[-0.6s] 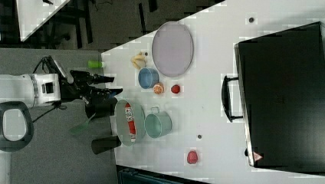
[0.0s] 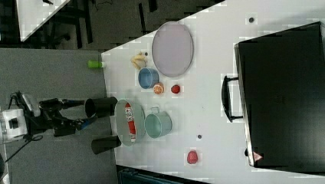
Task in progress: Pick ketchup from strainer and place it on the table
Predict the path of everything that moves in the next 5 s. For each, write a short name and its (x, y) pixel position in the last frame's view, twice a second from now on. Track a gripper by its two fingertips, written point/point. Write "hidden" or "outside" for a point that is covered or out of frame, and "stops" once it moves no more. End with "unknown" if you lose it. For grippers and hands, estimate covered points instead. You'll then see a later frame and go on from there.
red ketchup bottle: (130, 121) (130, 121) (130, 121) (130, 121) (130, 121) (130, 120) (129, 120) (124, 116) (108, 105) (125, 94) (170, 86)
robot gripper: (85, 103)/(96, 118) (93, 118)/(100, 126) (102, 132)/(106, 132) (116, 126)/(120, 127) (126, 125)/(131, 125) (130, 124)/(134, 125) (130, 123)/(135, 124) (127, 120)/(131, 121) (111, 111)/(116, 112) (125, 103)/(131, 104) (165, 96)/(172, 100)

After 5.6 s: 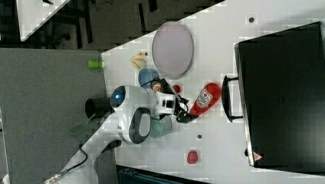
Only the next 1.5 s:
robot gripper: (193, 112)/(198, 116) (163, 103)/(169, 112) (132, 94)/(141, 108) (102, 84)/(112, 104)

